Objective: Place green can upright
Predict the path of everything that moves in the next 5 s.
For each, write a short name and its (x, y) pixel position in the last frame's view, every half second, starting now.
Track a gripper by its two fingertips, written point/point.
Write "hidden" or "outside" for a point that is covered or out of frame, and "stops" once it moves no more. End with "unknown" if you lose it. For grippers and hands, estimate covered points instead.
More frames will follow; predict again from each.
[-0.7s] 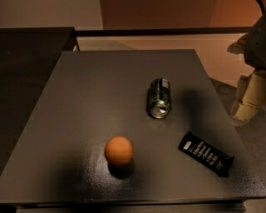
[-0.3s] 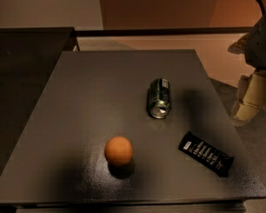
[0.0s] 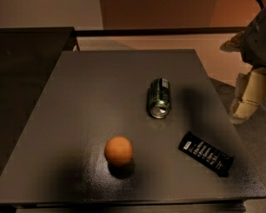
green can: (160, 98) (160, 98) (160, 98) (160, 98) (160, 98) (160, 98) (160, 98) (159, 98) (157, 97) (148, 90) (139, 83)
robot gripper: (221, 49)/(235, 122) (190, 50)/(221, 117) (166, 57)/(210, 112) (146, 67)/(200, 108) (125, 77)/(190, 104) (125, 88)/(192, 101) (128, 95)/(188, 102) (134, 99)/(181, 104) (142, 101)/(170, 104) (134, 90)/(160, 98) (127, 80)/(147, 93)

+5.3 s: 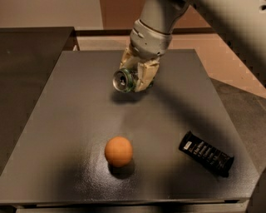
green can: (133, 79) (125, 80) (116, 79) (107, 78) (101, 81) (98, 82) (97, 83) (98, 85) (98, 87) stops
robot gripper: (122, 74)/(138, 90) (117, 72)/(125, 90) (110, 70)/(114, 88) (104, 70)/(104, 87) (99, 72)/(98, 88) (96, 72)/(94, 89) (96, 73)/(92, 89) (97, 74)/(94, 90) (98, 77)/(95, 92) (98, 78)/(95, 94) (97, 79)/(94, 94)

